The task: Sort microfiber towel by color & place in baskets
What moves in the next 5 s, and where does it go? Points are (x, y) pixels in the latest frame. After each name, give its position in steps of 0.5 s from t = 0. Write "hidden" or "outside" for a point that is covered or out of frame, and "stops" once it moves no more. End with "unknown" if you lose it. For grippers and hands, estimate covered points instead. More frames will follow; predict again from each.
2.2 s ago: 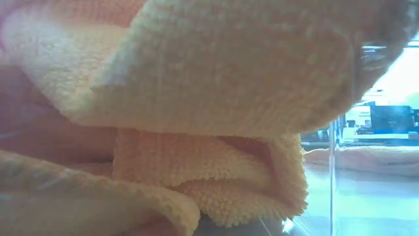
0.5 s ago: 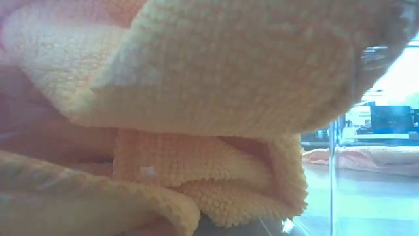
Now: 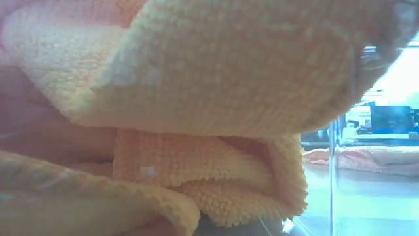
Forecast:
orange microfiber towel: (177, 108) (177, 108) (177, 108) (174, 104) (172, 103) (169, 103) (166, 97) (212, 94) (211, 107) (208, 120) (196, 128)
clear plastic basket: (206, 118) (206, 118) (206, 118) (206, 118) (206, 118) (206, 117) (206, 109) (214, 95) (222, 108) (223, 117) (211, 118)

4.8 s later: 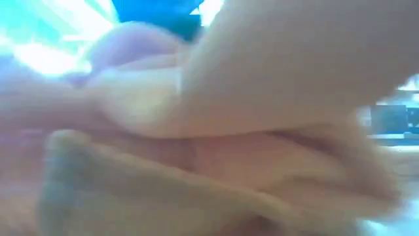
orange microfiber towel: (206, 128) (180, 128) (177, 117) (177, 113) stops
clear plastic basket: (219, 118) (200, 118) (209, 118) stops

